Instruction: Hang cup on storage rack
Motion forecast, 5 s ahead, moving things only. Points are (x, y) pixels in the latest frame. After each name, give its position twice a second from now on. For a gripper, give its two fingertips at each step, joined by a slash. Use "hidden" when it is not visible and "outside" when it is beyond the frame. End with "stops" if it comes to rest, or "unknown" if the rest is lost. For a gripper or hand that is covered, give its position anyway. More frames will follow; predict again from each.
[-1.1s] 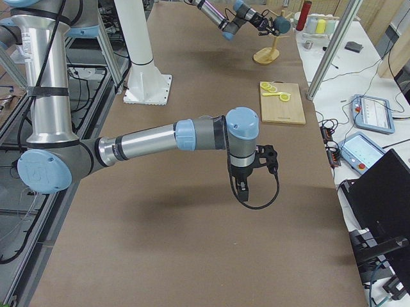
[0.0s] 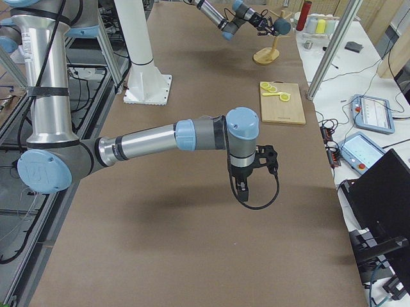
robot's left gripper: (274, 37)/(275, 36) (271, 39)/(276, 32) (268, 38)/(276, 26) (263, 34)/(271, 20) (255, 28)/(263, 14) (248, 30)/(251, 18) (248, 29)/(244, 27) (253, 20)/(245, 26) (259, 3)/(251, 12) outside/(247, 1) outside

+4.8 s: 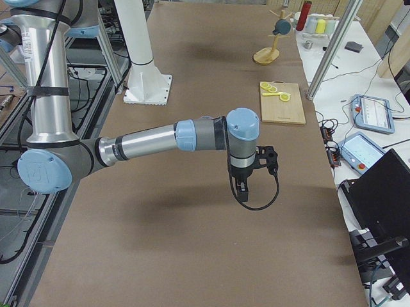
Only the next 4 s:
robot's right gripper: (238, 177)/(242, 200) (238, 177)/(241, 200) (236, 181)/(239, 204) (229, 189)/(231, 212) (226, 192)/(226, 215) (222, 193)/(223, 217) stops

